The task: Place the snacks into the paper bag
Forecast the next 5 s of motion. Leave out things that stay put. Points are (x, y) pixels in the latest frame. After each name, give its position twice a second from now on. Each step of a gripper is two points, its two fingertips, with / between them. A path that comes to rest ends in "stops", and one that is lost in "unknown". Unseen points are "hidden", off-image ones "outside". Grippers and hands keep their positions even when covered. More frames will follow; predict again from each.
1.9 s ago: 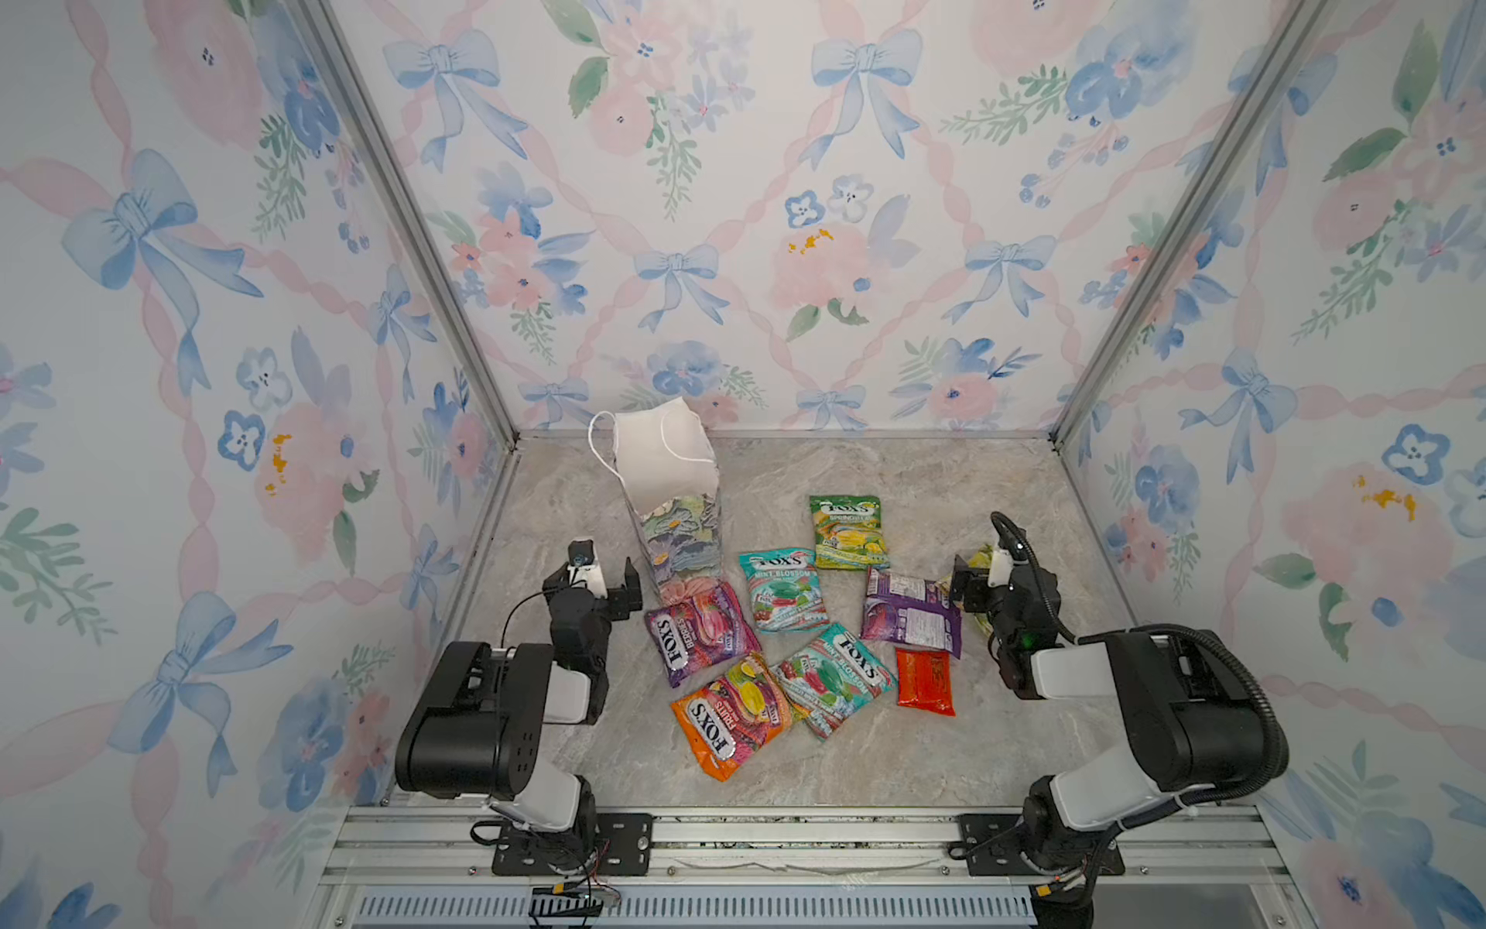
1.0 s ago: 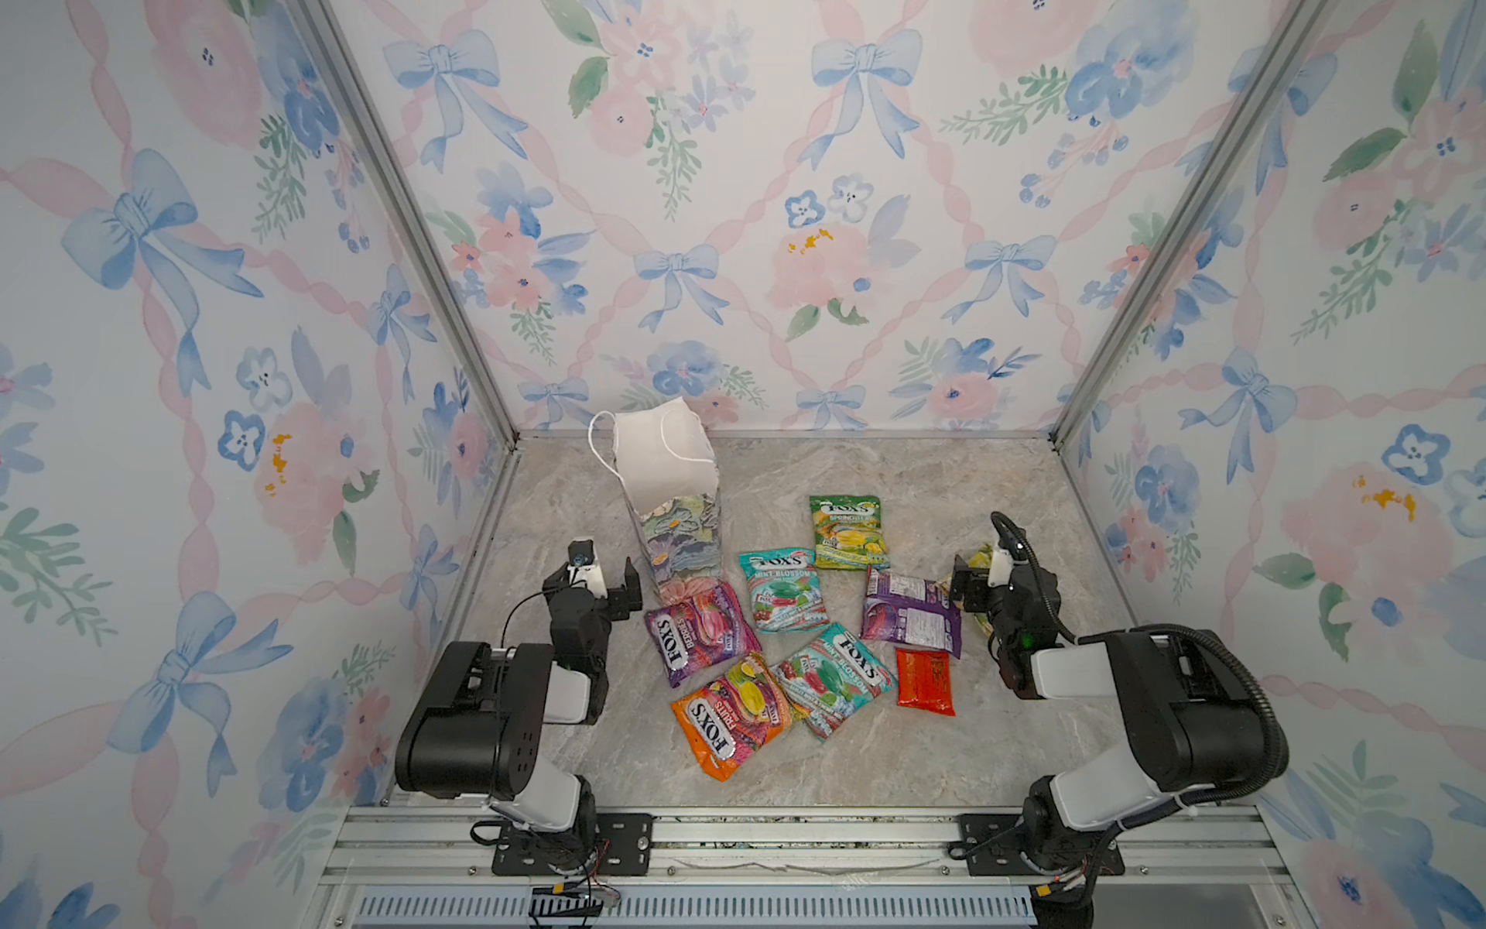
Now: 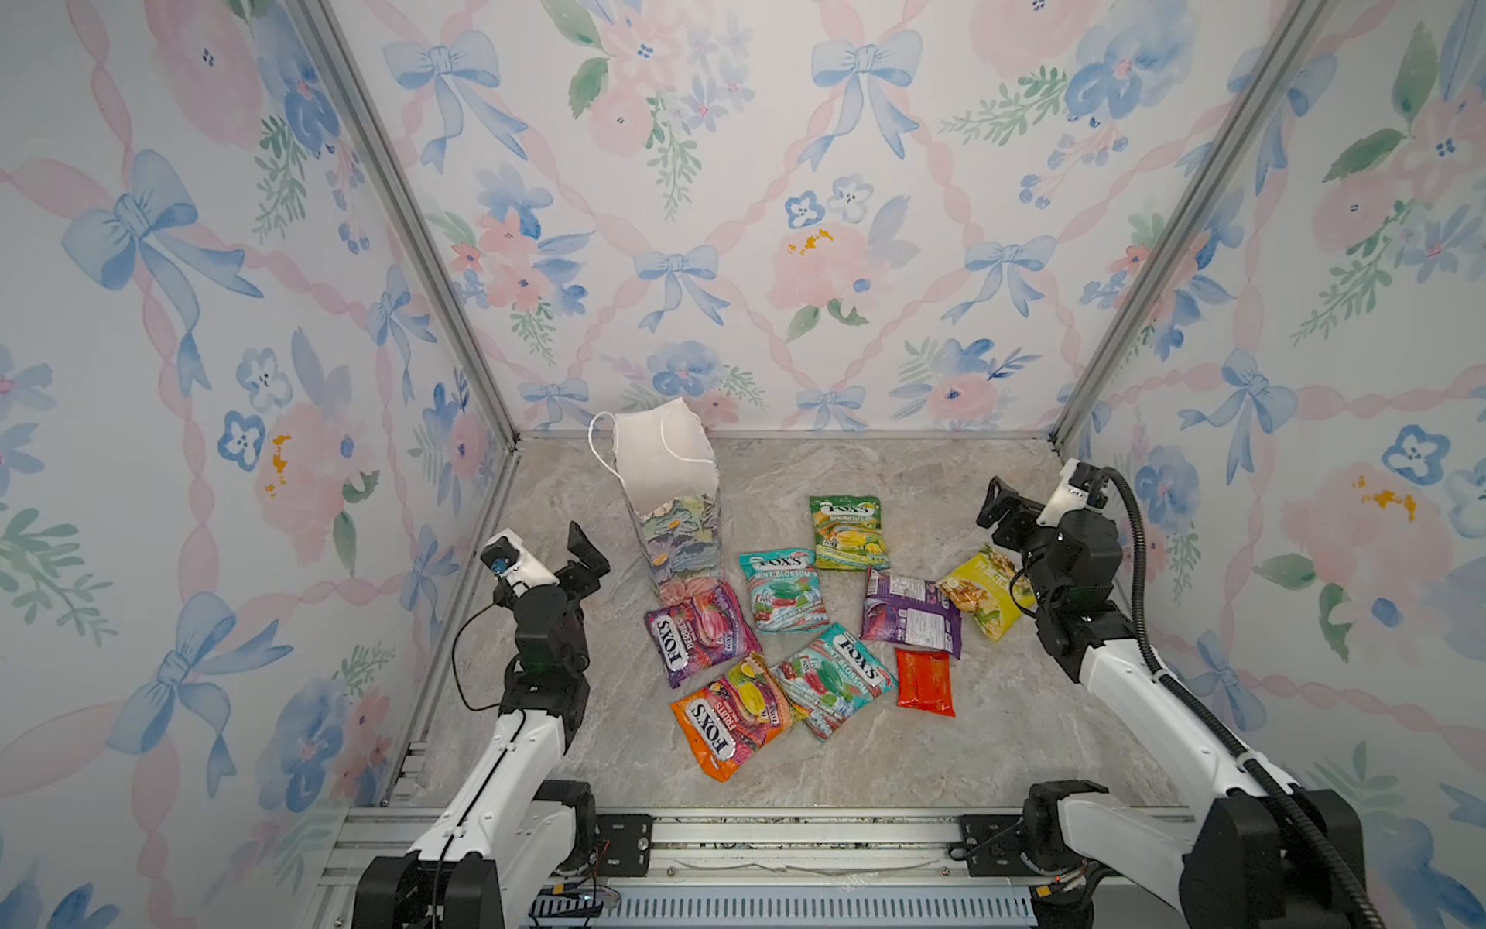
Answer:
floral paper bag: (671, 490) (671, 490) (671, 490) (671, 490) (676, 488) (699, 485) stops
small red snack packet: (924, 680) (924, 680) (924, 680) (924, 680) (924, 680) (924, 680) (924, 680) (924, 680) (923, 676) (919, 643) (854, 551)
left gripper: (525, 539)/(576, 523) (534, 495)/(573, 485) (611, 464)/(636, 474) (622, 453)/(646, 469) (636, 455)/(646, 471) (655, 451)/(659, 458) (659, 453)/(664, 460) stops
right gripper: (994, 478)/(1033, 495) (947, 516)/(973, 525) (920, 539)/(938, 541) (917, 550)/(931, 555) (924, 585)/(933, 608) (926, 629)/(938, 646) (933, 663)/(940, 682) (933, 674)/(938, 690) (932, 672)/(935, 683) (930, 637)/(932, 644) (866, 544)/(868, 551)

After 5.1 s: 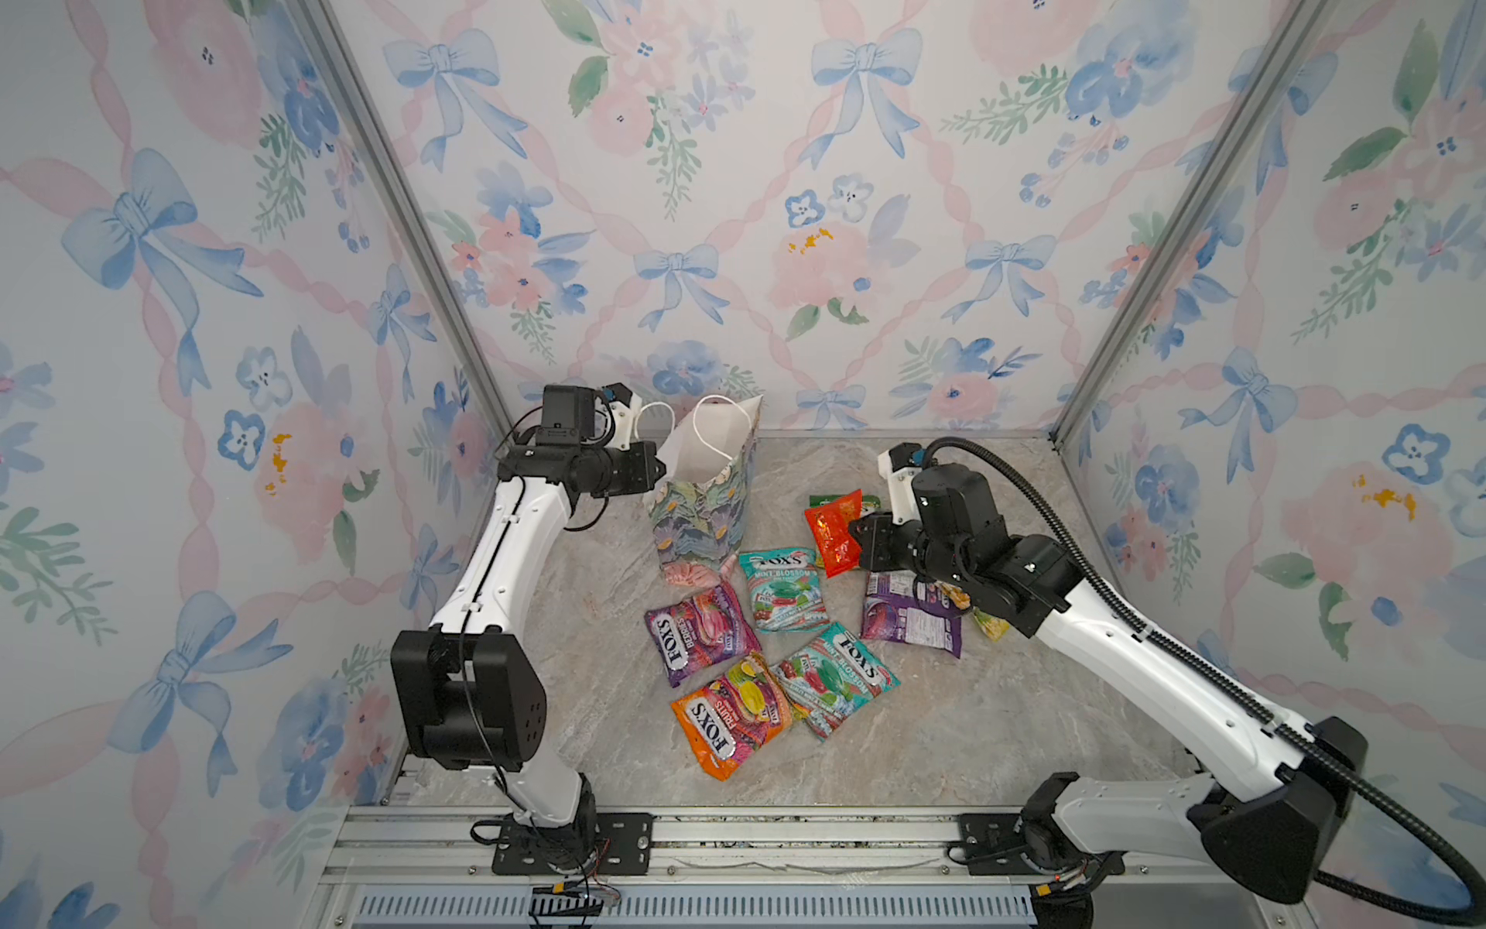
small red snack packet: (838, 532) (750, 467) (746, 376) (736, 359) (723, 377) (715, 408) (712, 435) (699, 488) hidden hidden hidden
right gripper: (850, 525)/(852, 532) (764, 460)/(766, 467) (760, 372)/(762, 379) (749, 356)/(751, 363) (732, 373)/(735, 380) (725, 401)/(727, 408) (720, 424)/(724, 433) (706, 437)/(730, 449) (733, 469)/(758, 486) (819, 562)/(834, 586) (869, 662)/(874, 688)

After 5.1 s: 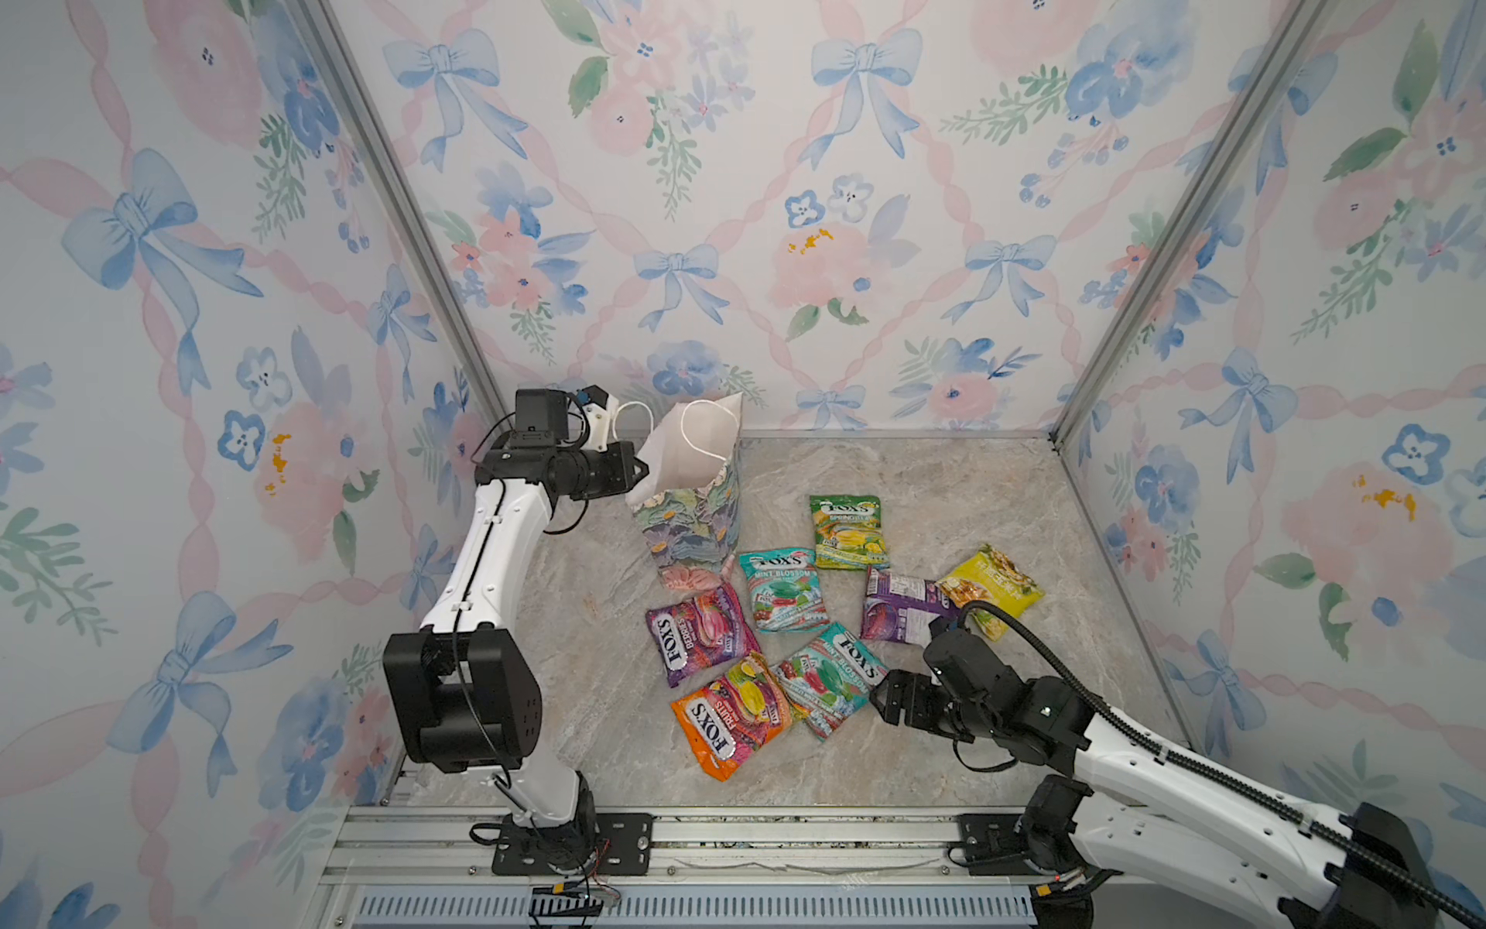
teal Fox's candy packet: (833, 678) (833, 678) (831, 678) (828, 675) (828, 669) (835, 660) (854, 619) (819, 558) (768, 506) (699, 467) (683, 456)
right gripper: (878, 683)/(880, 708) (857, 685)/(864, 708) (842, 680)/(853, 700) (841, 675)/(850, 689) (851, 672)/(855, 681) (859, 662)/(864, 669) (859, 611)/(861, 618) (819, 550)/(824, 557) (765, 496)/(770, 503) (688, 458)/(692, 465) (667, 436)/(672, 443)

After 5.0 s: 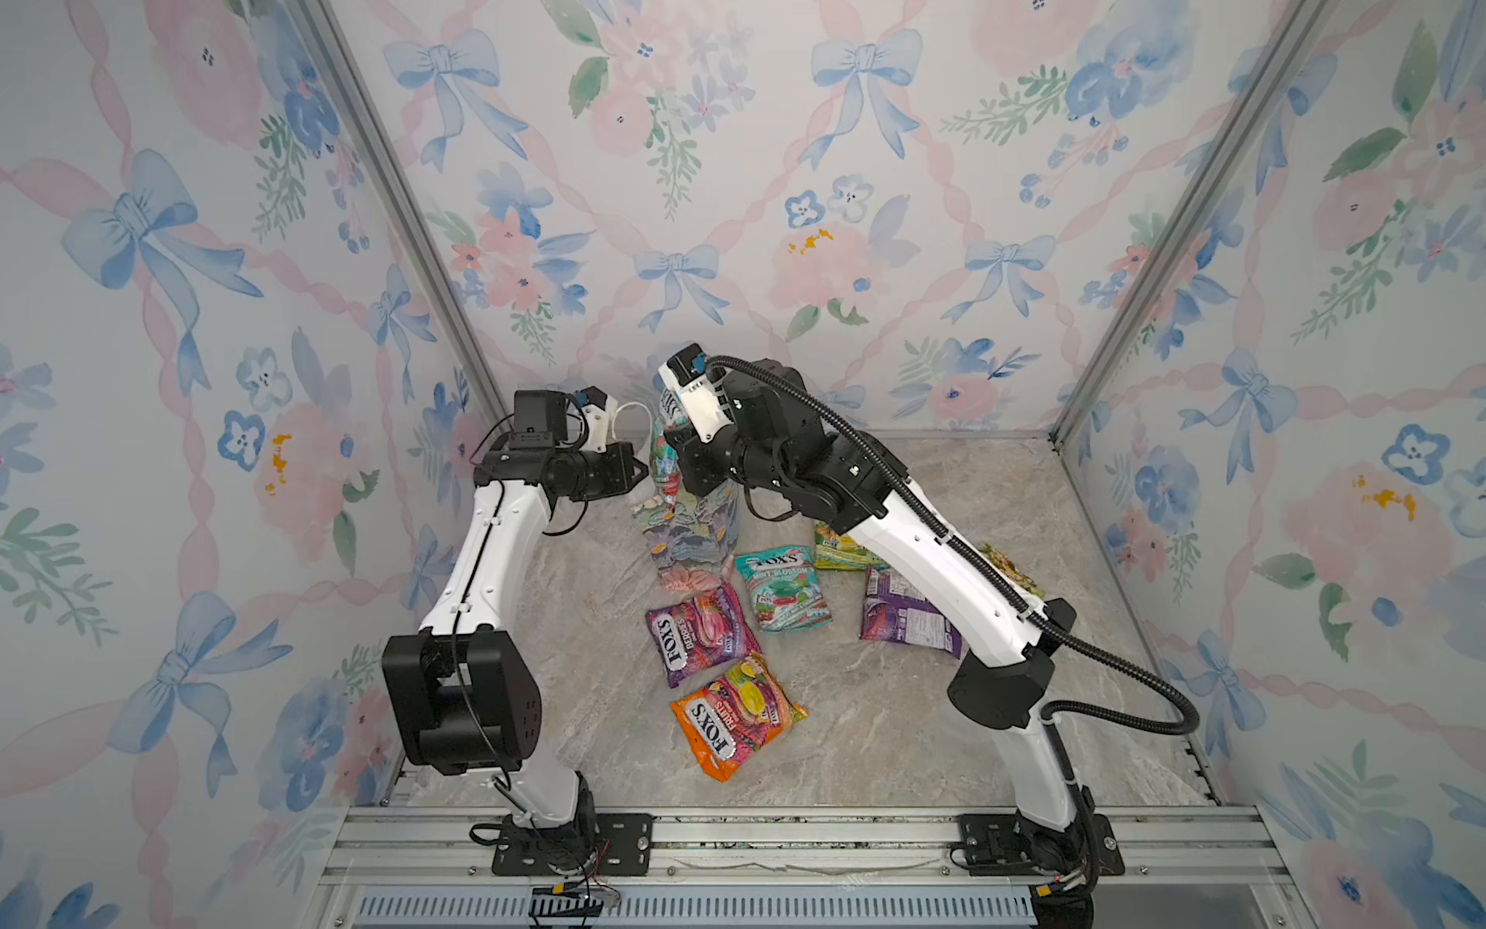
teal Fox's candy packet: (683, 455) (699, 464) hidden hidden hidden hidden (687, 504) stops
right gripper: (666, 434)/(671, 441) (682, 444)/(687, 451) (677, 447)/(682, 454) (672, 450)/(676, 457) (667, 465)/(684, 468) (696, 468)/(728, 481) (775, 544)/(803, 561) (822, 599)/(840, 618) (815, 582)/(827, 599) (801, 581)/(812, 599) (794, 584)/(803, 596)

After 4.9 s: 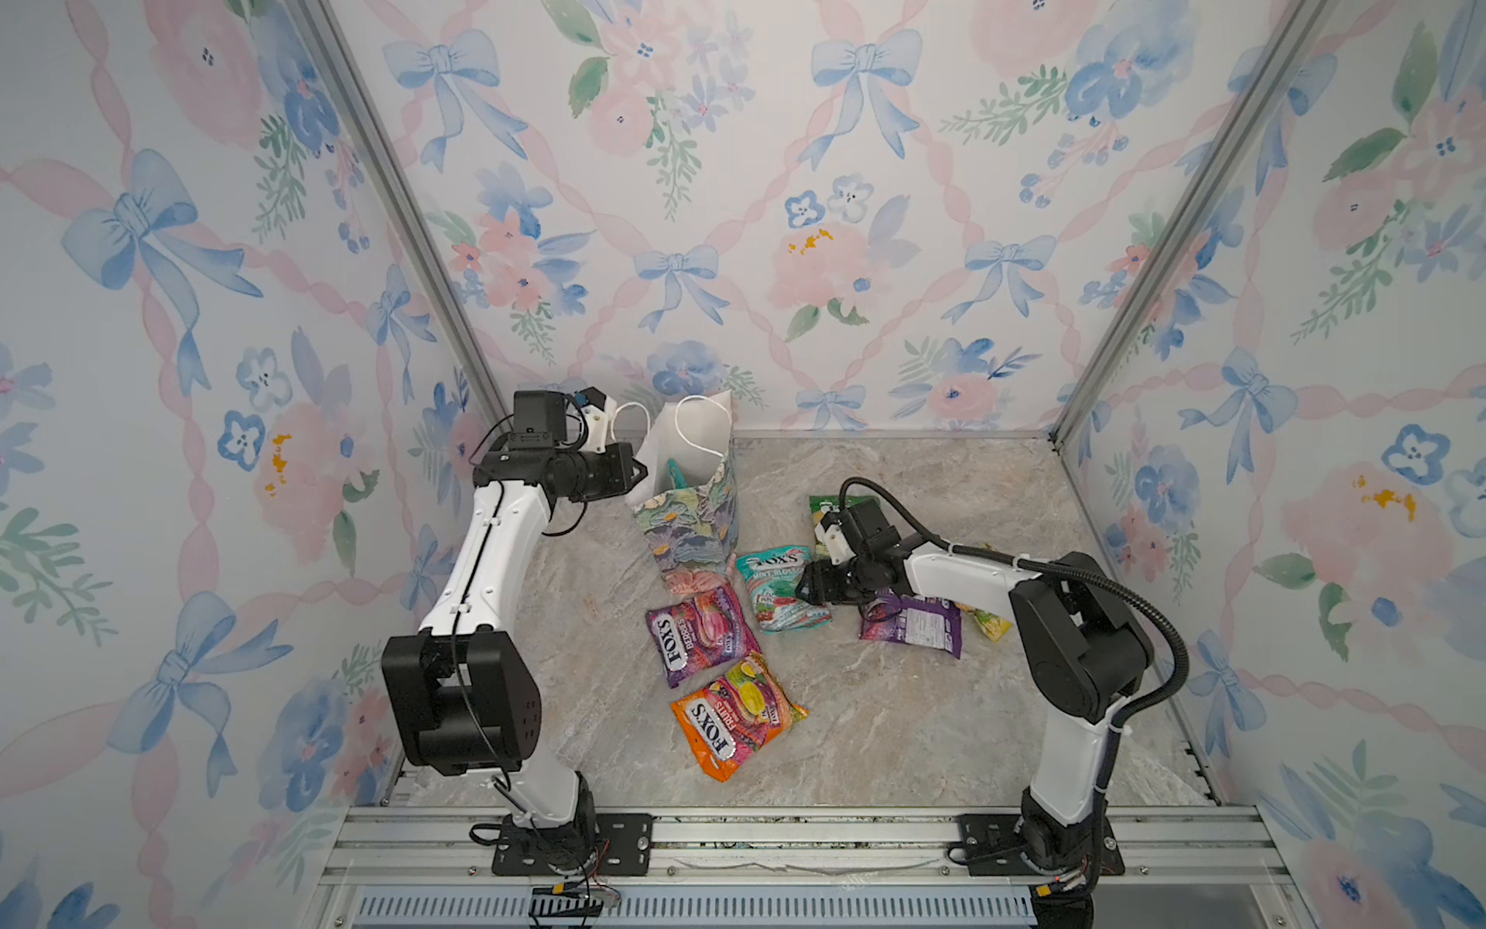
teal Fox's candy packet: (783, 588) (780, 585) (795, 562) (809, 539) (813, 492) (771, 441) (701, 416) (676, 423) (680, 425) (692, 432) (704, 441)
right gripper: (796, 583)/(806, 597) (789, 585)/(794, 592) (804, 560)/(809, 567) (818, 535)/(823, 542) (824, 492)/(829, 499) (785, 448)/(789, 455) (713, 423)/(717, 430) (672, 443)/(677, 450) (667, 450)/(672, 457) (674, 454)/(679, 461) (686, 460)/(691, 467)

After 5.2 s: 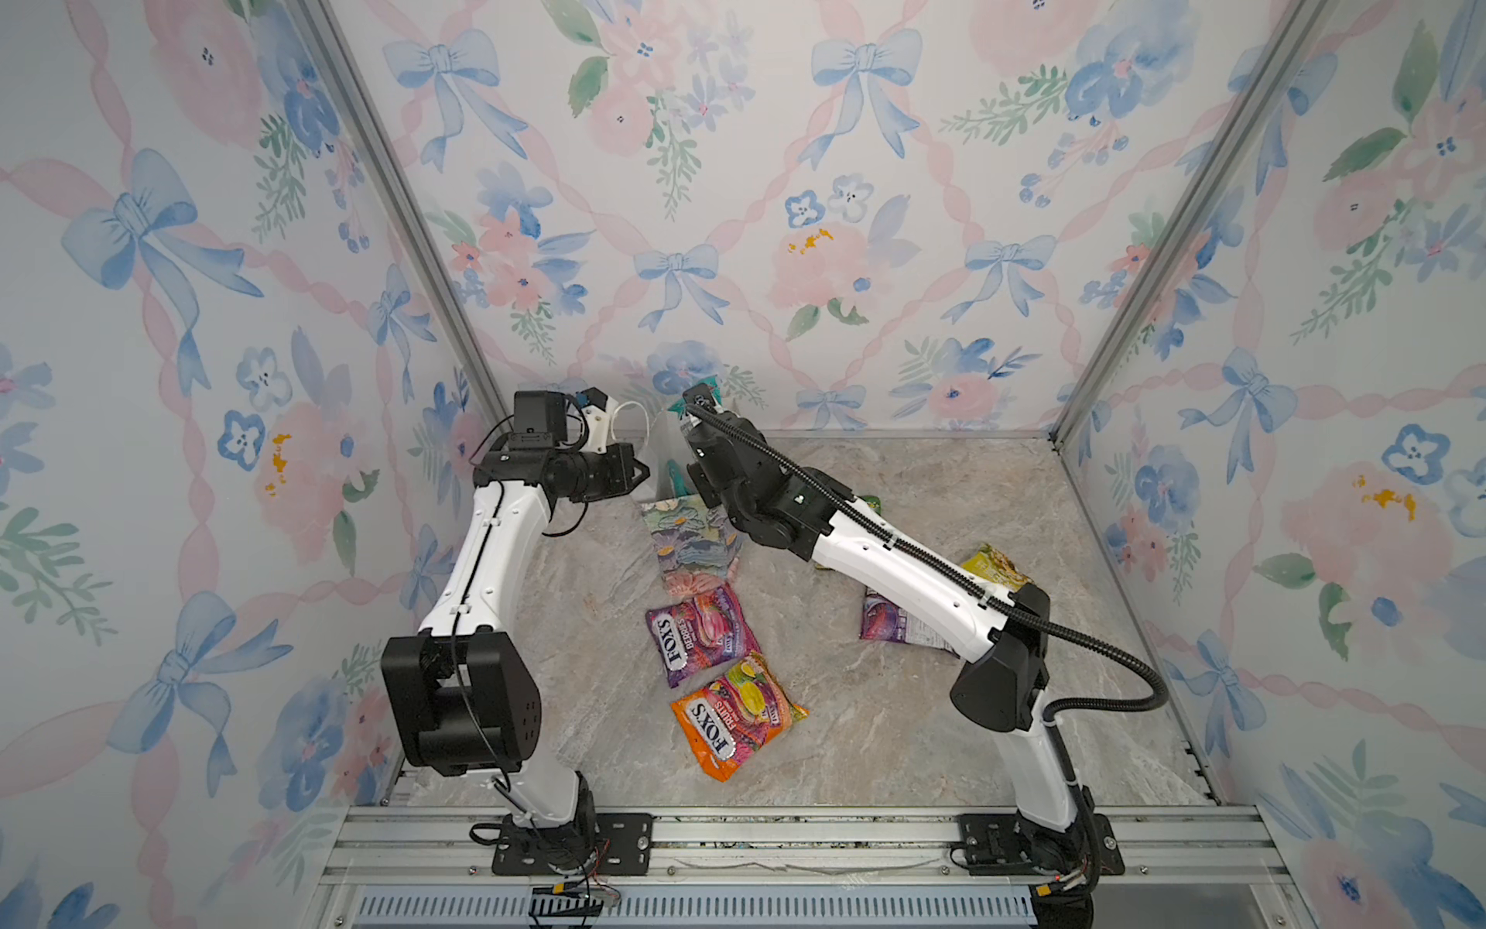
teal Fox's candy packet: (708, 444) (703, 449) (698, 475) (702, 507) stops
orange Fox's candy packet: (731, 715) (731, 715) (731, 715) (731, 715) (731, 715) (731, 715) (731, 715) (731, 715) (731, 715) (757, 713) (787, 680)
right gripper: (692, 462)/(697, 469) (695, 462)/(701, 469) (690, 464)/(705, 471) (700, 452)/(733, 459) (754, 518)/(789, 526) (799, 639)/(827, 653) (803, 696)/(823, 715) (794, 713)/(808, 732) (787, 711)/(794, 720) (806, 674)/(813, 683) (820, 629)/(827, 636)

